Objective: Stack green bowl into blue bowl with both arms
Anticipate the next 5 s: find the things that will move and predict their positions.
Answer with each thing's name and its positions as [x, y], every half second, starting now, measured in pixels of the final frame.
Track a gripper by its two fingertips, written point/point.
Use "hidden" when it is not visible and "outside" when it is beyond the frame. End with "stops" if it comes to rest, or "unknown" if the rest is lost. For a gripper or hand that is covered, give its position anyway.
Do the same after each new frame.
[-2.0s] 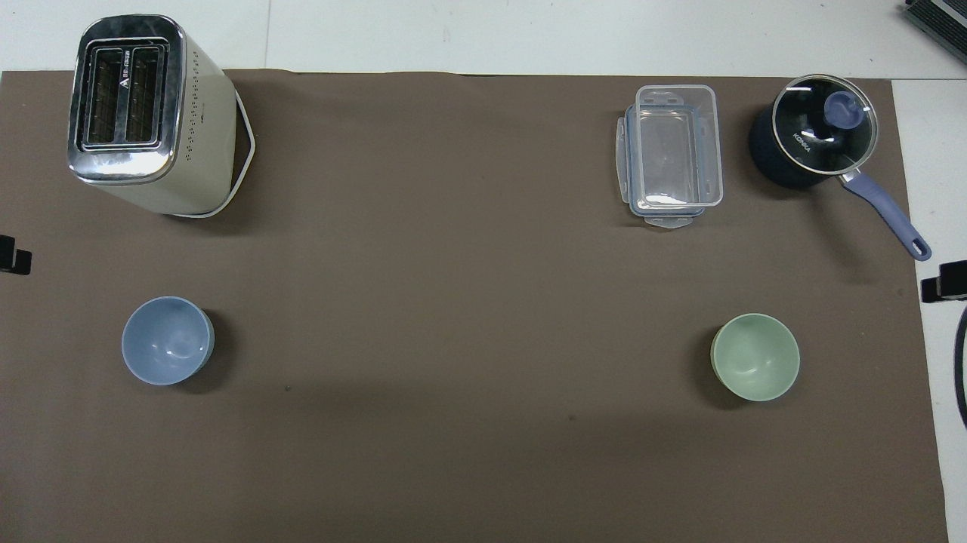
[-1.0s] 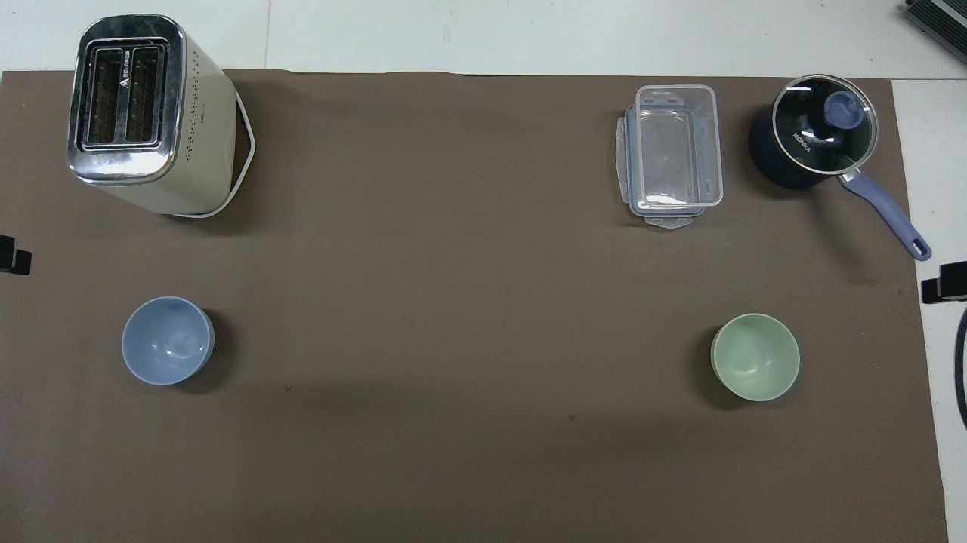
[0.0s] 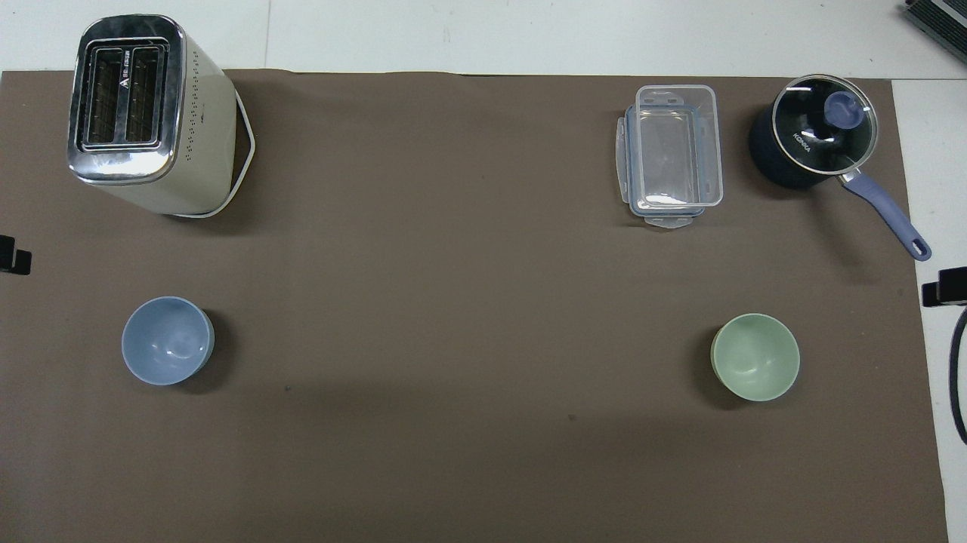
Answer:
robot's left gripper: [14, 258]/outside [14, 258]/outside [14, 258]/outside [15, 257]/outside [18, 257]/outside [18, 257]/outside [17, 257]/outside [17, 257]/outside [17, 259]/outside [27, 267]/outside [52, 296]/outside

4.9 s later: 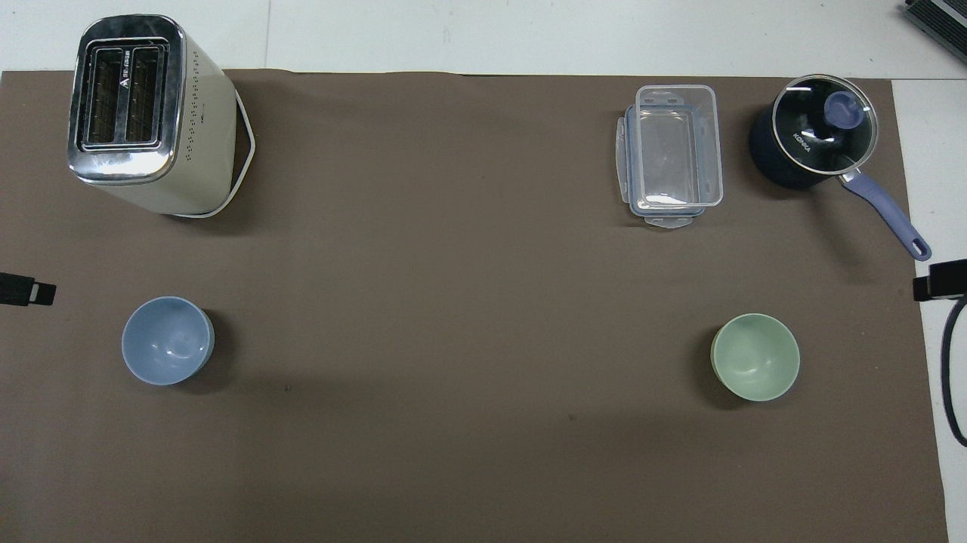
blue bowl: [166, 341] [166, 341] [166, 341] [167, 341] [169, 340] [160, 334] [186, 330] [326, 321] [431, 328] [463, 335] [461, 335]
robot's left gripper: [40, 290]/outside [81, 316]/[22, 306] [116, 327]/[64, 319] [145, 331]/[108, 328] [135, 335]/[133, 334] [119, 325]/[117, 325] [147, 320]/[145, 320] [287, 317]/[285, 317] [398, 329]/[396, 329] [425, 336]/[422, 336] [435, 335]/[410, 338]
robot's right gripper: outside/[922, 289] outside/[922, 289] outside/[902, 300] [950, 298]/[867, 295] [949, 299]/[867, 295] [943, 302]/[862, 298] [907, 299]/[832, 296] [851, 307]/[788, 310] [839, 335]/[783, 342] [819, 351]/[767, 358] [801, 352]/[776, 355]

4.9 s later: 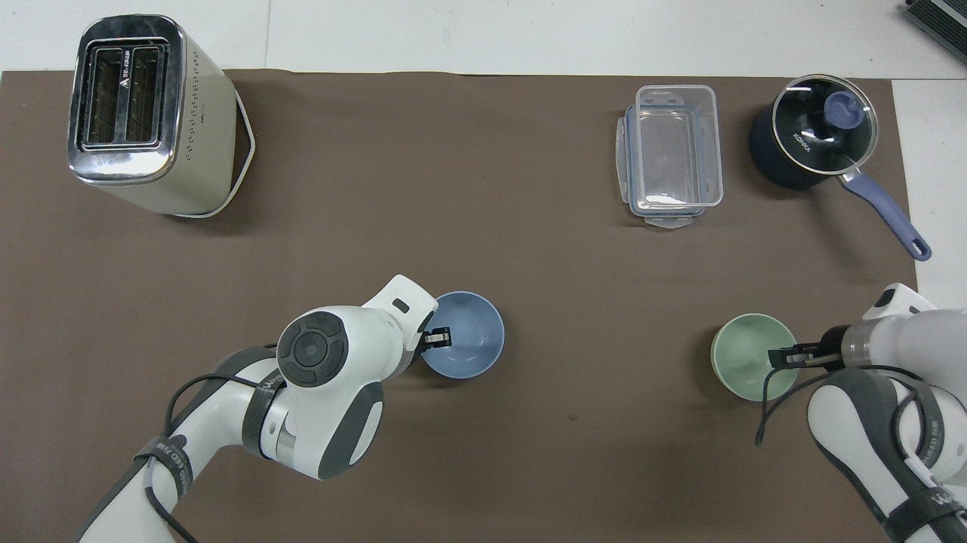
green bowl: [755, 357] [755, 357] [769, 338] [796, 327] [717, 309] [590, 314] [511, 320] [464, 326] [452, 329] stops
robot's left gripper: [429, 336]/[417, 338] [434, 326]/[379, 335] [352, 311]/[291, 317] [240, 277]/[168, 279] [83, 256]/outside [56, 256]/outside [44, 258]/outside [47, 256]/outside stops
robot's right gripper: [806, 351]/[771, 356] [789, 352]/[787, 352] [806, 333]/[804, 333] [837, 320]/[835, 321] [761, 306]/[758, 306] [636, 316]/[633, 316] [536, 326]/[534, 326] [508, 330]/[505, 329] [493, 332]/[491, 331] stops

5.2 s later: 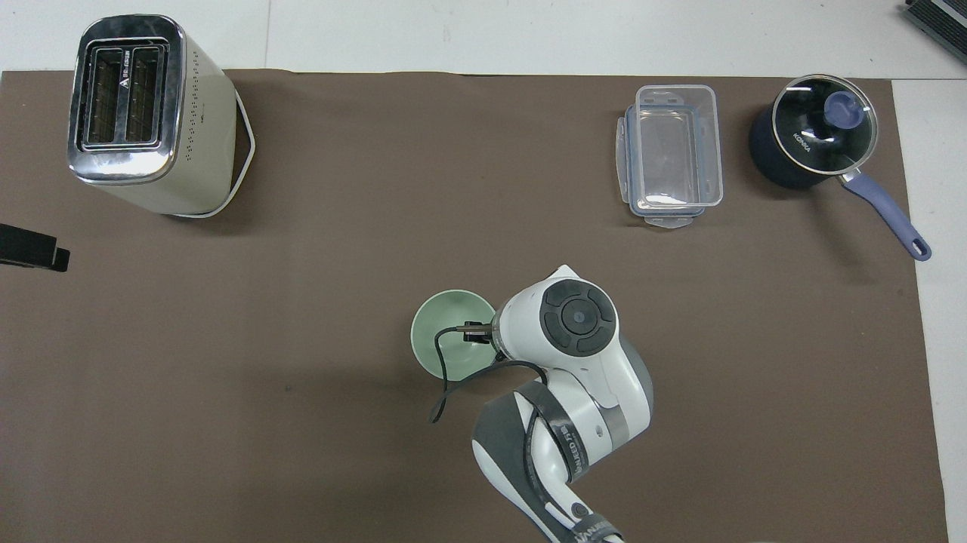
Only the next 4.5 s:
robot's right gripper: [498, 338]/[496, 338] [509, 337]/[485, 336] [558, 297]/[500, 292] [645, 275]/[583, 266] [781, 270]/[711, 260] [917, 271]/[840, 255] outside/[907, 253] outside/[918, 270] outside/[898, 286] outside/[901, 290]

